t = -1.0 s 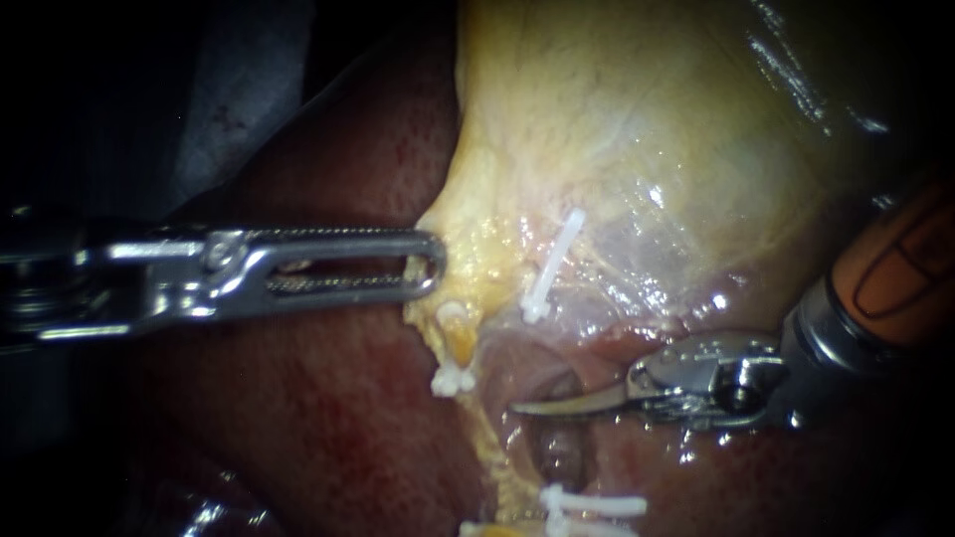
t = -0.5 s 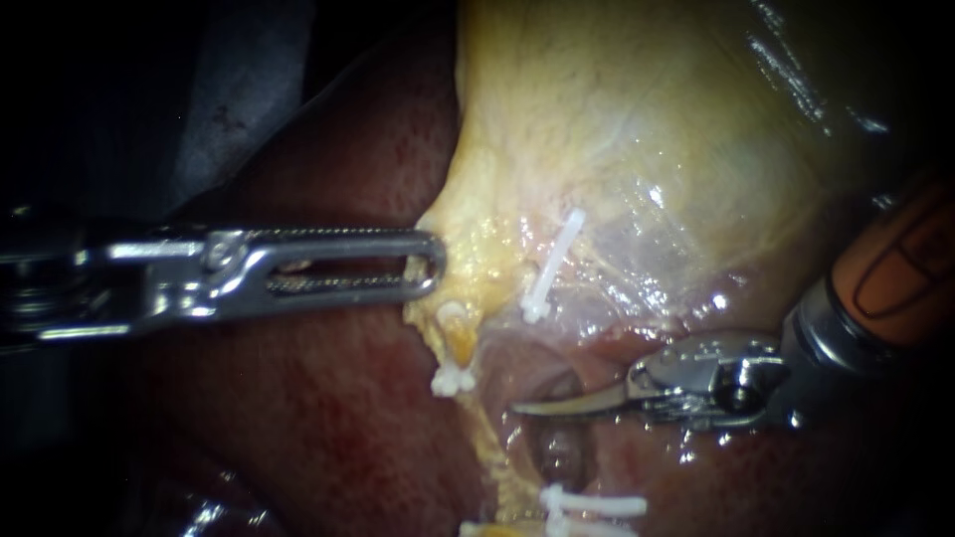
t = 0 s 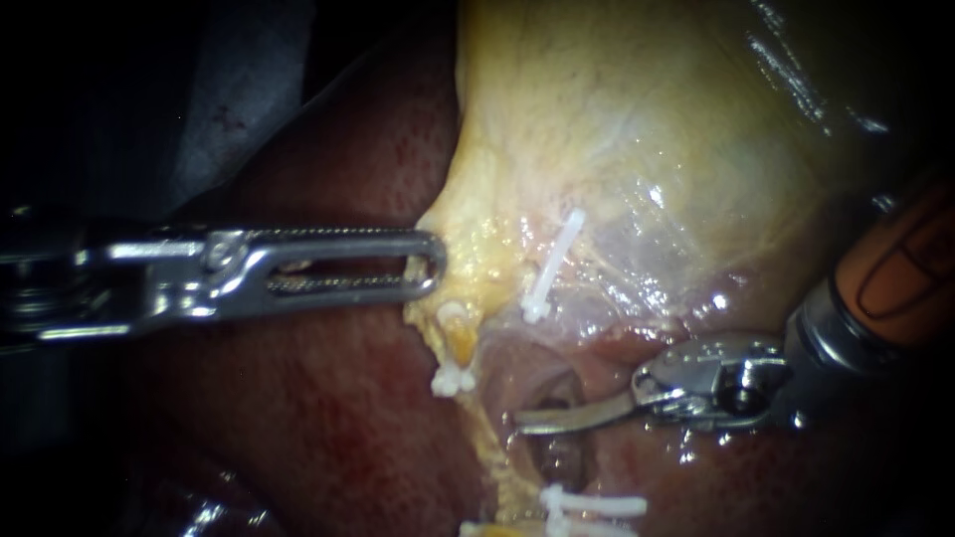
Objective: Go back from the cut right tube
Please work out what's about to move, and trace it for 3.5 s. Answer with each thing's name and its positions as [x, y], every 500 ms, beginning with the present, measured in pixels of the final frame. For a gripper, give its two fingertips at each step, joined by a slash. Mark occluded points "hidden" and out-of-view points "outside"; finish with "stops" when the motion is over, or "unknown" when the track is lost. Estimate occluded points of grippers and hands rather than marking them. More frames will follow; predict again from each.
long white surgical clip: [554, 265] [554, 265] [554, 265] [554, 265] [554, 265] [555, 265] [568, 265] [582, 264]
small white surgical clip: [452, 379] [452, 379] [452, 379] [452, 379] [452, 379] [455, 381] [473, 389] [494, 398]
left forceps gripper: [443, 260]/[437, 273] [443, 260]/[437, 273] [443, 260]/[437, 273] [443, 260]/[437, 273] [444, 260]/[438, 274] [448, 262]/[442, 276] [476, 272]/[470, 286] [510, 285]/[503, 300]
right scissors gripper: [513, 418]/[519, 430] [518, 408]/[527, 443] [543, 403]/[554, 450] [596, 368]/[611, 416] [651, 308]/[671, 360] [676, 268]/[699, 324] stops

